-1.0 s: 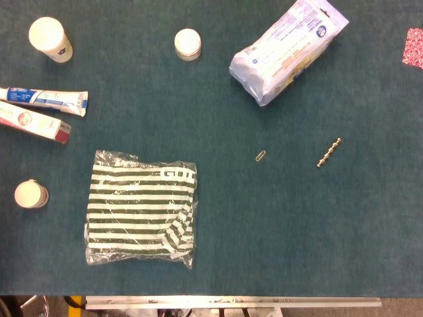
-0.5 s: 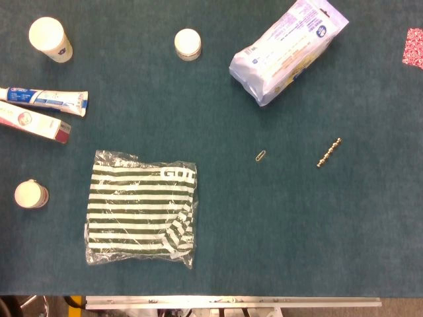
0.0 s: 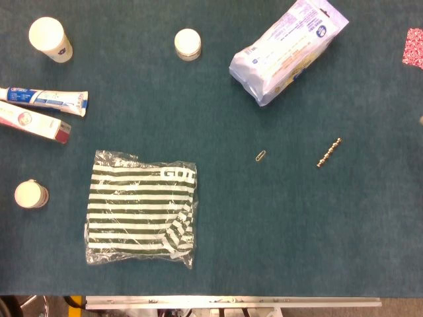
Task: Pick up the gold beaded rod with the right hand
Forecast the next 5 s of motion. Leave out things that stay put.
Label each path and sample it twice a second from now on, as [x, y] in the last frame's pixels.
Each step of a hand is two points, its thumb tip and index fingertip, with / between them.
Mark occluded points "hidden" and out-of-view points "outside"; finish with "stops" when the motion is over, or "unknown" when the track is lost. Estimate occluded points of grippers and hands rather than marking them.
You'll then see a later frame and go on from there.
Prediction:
gold beaded rod: [329, 153] [329, 153] [329, 153] [329, 153] [329, 153] [329, 153] [329, 153] [327, 153] [326, 153] [325, 152] [314, 149]
right hand: [422, 149]/[421, 122] [400, 152]/[387, 129] [374, 152]/[363, 135] [351, 154]/[342, 138] [346, 150]/[339, 138] [340, 151]/[334, 138] [327, 160]/[319, 149] [322, 164]/[315, 154] [319, 164]/[314, 156] [317, 162]/[313, 156] [306, 161]/[303, 155]

